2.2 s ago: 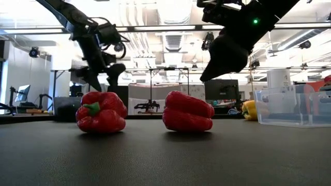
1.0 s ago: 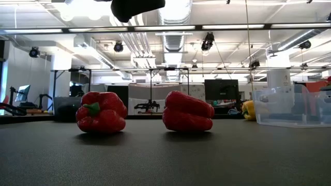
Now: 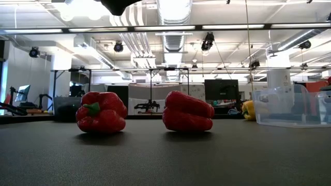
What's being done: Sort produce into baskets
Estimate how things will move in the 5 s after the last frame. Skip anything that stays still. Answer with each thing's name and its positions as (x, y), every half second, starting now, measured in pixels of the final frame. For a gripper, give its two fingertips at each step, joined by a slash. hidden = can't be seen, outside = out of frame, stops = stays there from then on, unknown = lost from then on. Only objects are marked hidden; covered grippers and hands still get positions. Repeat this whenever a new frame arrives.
long-stemmed red bell pepper: hidden hidden (330, 106) (279, 108) (246, 109) (247, 109) stops
red-yellow apple: hidden hidden hidden hidden (170, 81) (170, 99) (169, 107) stops
left gripper: (147, 0)/(143, 0) (150, 0)/(146, 0) (143, 0)/(139, 0) (130, 9)/(122, 0) (122, 25)/(114, 7) (127, 52)/(134, 42) (142, 72)/(151, 69) (152, 82)/(155, 81) (152, 86)/(158, 84) (161, 91)/(173, 90) (168, 103)/(181, 99)
right gripper: outside outside outside outside (170, 78)/(182, 75) (173, 95)/(183, 93) (176, 101)/(182, 99) (185, 88)/(186, 85) (191, 66)/(188, 55) (185, 50)/(183, 32) (185, 51)/(183, 34)

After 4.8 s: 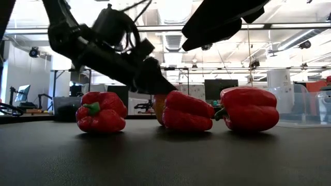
wrinkled red bell pepper: (188, 112) (188, 112) (188, 112) (188, 112) (188, 112) (188, 112) (188, 112) (193, 110) (210, 96) (259, 61) (284, 90)
red-yellow apple: (169, 107) (168, 107) (128, 75) (89, 80) (85, 94) stops
left gripper: (169, 99)/(181, 96) (168, 108)/(180, 104) (125, 77)/(137, 76) (83, 76)/(98, 79) (80, 81)/(98, 86) (97, 65)/(111, 61) (107, 37)/(100, 17) (106, 27)/(89, 4) (108, 29)/(92, 7) (108, 31)/(95, 11) (108, 34)/(100, 18)
right gripper: (184, 50)/(182, 32) (186, 53)/(186, 38) (188, 56)/(187, 43) (187, 59)/(185, 46) (186, 60)/(183, 46) (186, 61)/(182, 49) (179, 82)/(183, 74) (178, 103)/(189, 96) (194, 100)/(208, 92) (246, 66)/(262, 61) (267, 91)/(284, 86)

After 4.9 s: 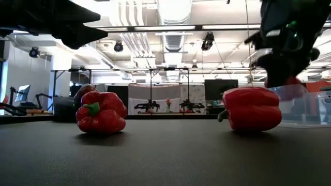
wrinkled red bell pepper: (284, 88) (284, 97) (284, 106) (283, 110) (283, 110) (284, 110) (285, 110) (279, 110) (269, 110) stops
long-stemmed red bell pepper: (252, 109) (252, 109) (253, 109) (253, 109) (254, 109) (270, 101) (295, 86) (304, 89) (303, 105) (300, 106) (298, 106)
clear plastic basket: (300, 107) (300, 107) (299, 107) (298, 107) (298, 107) (298, 107) (298, 107) (296, 107) (292, 107) stops
right gripper: (270, 94)/(288, 89) (257, 80)/(267, 72) (245, 67)/(247, 55) (241, 79)/(245, 70) (245, 103)/(248, 92) (259, 103)/(269, 93) (280, 90)/(302, 80) (284, 90)/(308, 82) (277, 100)/(297, 95) (230, 74)/(244, 61) (158, 54)/(156, 35)

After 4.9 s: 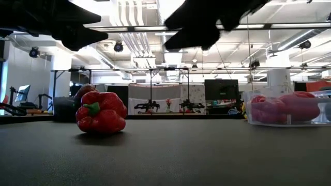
squat red bell pepper: (101, 113) (101, 113) (101, 113) (101, 113) (117, 111) (184, 102) (251, 94) (318, 85) (311, 85) (305, 85) (300, 87)
long-stemmed red bell pepper: (298, 106) (298, 106) (298, 106) (298, 106) (298, 106) (295, 107) (292, 107) (289, 107) (286, 108) (283, 108) (281, 108)
clear plastic basket: (292, 107) (292, 107) (292, 107) (292, 107) (292, 107) (290, 107) (289, 107) (288, 107) (286, 107) stops
left gripper: (109, 36)/(101, 20) (108, 35)/(100, 18) (105, 41)/(97, 25) (103, 48)/(98, 32) (102, 47)/(97, 30) (103, 40)/(98, 21) (104, 32)/(98, 13) (105, 25)/(99, 4) (105, 25)/(99, 5) stops
right gripper: (164, 48)/(165, 24) (130, 82)/(122, 75) (129, 88)/(111, 84) (112, 115)/(101, 103) (114, 123)/(110, 110) (178, 115)/(182, 103) (242, 107)/(254, 96) (305, 99)/(326, 90) (296, 94)/(317, 85) (286, 90)/(308, 80) (273, 82)/(291, 74)

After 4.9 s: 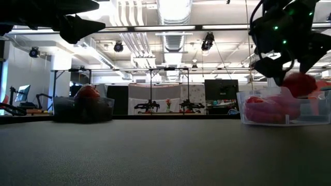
squat red bell pepper: (299, 85) (305, 92) (309, 98) stops
smooth red bell pepper: hidden hidden hidden hidden hidden hidden (0, 109) (0, 109) (0, 109) (10, 102) (53, 82)
left gripper: (105, 26)/(99, 6) (105, 30)/(97, 11) (104, 39)/(95, 22) (20, 69)/(1, 63) outside outside outside outside outside (2, 101)/(7, 97) (29, 84)/(45, 78)
right gripper: (279, 86)/(301, 76) (249, 68)/(251, 62) (216, 48)/(202, 44) (214, 53)/(202, 52) (204, 82)/(202, 80) (204, 79)/(202, 77) (197, 66)/(195, 63) (195, 62)/(193, 59) (193, 59)/(191, 56) (192, 57)/(190, 54) (199, 58)/(196, 55)

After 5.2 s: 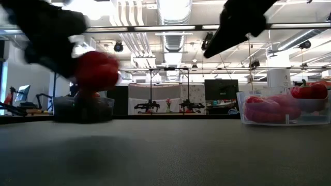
smooth red bell pepper: (96, 71) (179, 63) (204, 109) (206, 109) (207, 110) (222, 101) (261, 79) (279, 86) (288, 88) stops
left gripper: (76, 79)/(93, 69) (166, 78)/(176, 67) (180, 112)/(186, 104) (146, 92)/(153, 93) (124, 79)/(134, 79) (120, 80)/(130, 80) (119, 81)/(129, 81) (119, 81)/(129, 82) (120, 81)/(129, 82) stops
right gripper: (207, 58)/(204, 55) (243, 49)/(237, 44) (234, 74)/(231, 67) (204, 100)/(211, 94) (196, 108)/(209, 103) (211, 101)/(224, 96) (250, 80)/(264, 76) (258, 74)/(272, 71) (245, 52)/(257, 55) (243, 75)/(256, 74) (247, 97)/(262, 96)

